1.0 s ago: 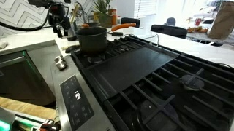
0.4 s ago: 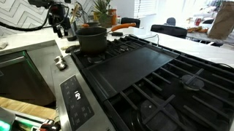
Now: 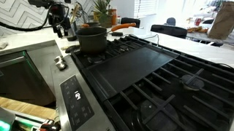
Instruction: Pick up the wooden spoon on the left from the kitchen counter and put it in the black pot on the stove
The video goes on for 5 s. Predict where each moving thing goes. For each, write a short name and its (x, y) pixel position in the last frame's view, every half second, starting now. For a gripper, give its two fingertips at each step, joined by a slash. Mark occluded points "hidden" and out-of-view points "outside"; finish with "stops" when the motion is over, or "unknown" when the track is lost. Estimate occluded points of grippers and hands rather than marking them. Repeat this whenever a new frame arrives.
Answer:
gripper: (66, 36)/(56, 33) (66, 36)/(56, 33) (66, 36)/(56, 33) (66, 36)/(56, 33) (65, 34)/(58, 32) (71, 35)/(67, 33) (76, 39)/(73, 36) (76, 39)/(73, 36) (76, 42)/(72, 40) (76, 44)/(73, 42) (76, 46)/(74, 44)

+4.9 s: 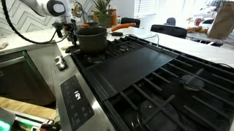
wooden spoon: (79, 46) (79, 46) (79, 45) (77, 39) (74, 32) (69, 22) (71, 20) (74, 25) (78, 30) (80, 34) (80, 34)
gripper: (76, 46)/(74, 44) (77, 47)/(75, 45) (76, 46)/(75, 45) (75, 42)/(74, 40) (68, 34)/(68, 32) (61, 23)/(62, 21) (63, 20)/(65, 19) (66, 26)/(67, 25) (69, 30)/(71, 29) (70, 31)/(73, 28) (68, 28)/(71, 22)

